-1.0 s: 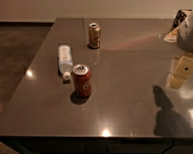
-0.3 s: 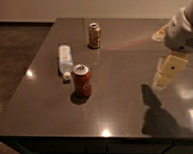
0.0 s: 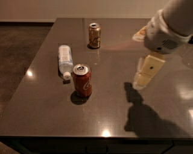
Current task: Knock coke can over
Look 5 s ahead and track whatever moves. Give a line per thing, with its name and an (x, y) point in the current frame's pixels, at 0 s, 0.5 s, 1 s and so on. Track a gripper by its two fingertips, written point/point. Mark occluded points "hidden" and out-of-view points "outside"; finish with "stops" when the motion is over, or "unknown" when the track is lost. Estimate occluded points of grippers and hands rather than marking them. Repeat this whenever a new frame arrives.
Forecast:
red coke can: (82, 80) (82, 80) (82, 80) (82, 80) (82, 80) (82, 80) (82, 80) (87, 76) (97, 69) (107, 65) (113, 64)
robot gripper: (137, 88)/(133, 38) (120, 90)/(118, 44) (103, 93)/(103, 49) (91, 96)/(91, 54) (86, 100)/(85, 57) (82, 99)/(82, 61) (79, 92)/(81, 64) (82, 83)/(84, 63) (92, 75)/(94, 56) (103, 72)/(104, 54) (109, 71)/(109, 54)

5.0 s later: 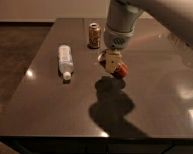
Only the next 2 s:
red coke can: (113, 64) (115, 66) (116, 67) (116, 69) (113, 74)
robot gripper: (109, 71)/(109, 54) (111, 73)/(111, 55) (112, 74)/(112, 57) (112, 78)/(111, 56) (112, 88)/(110, 51)

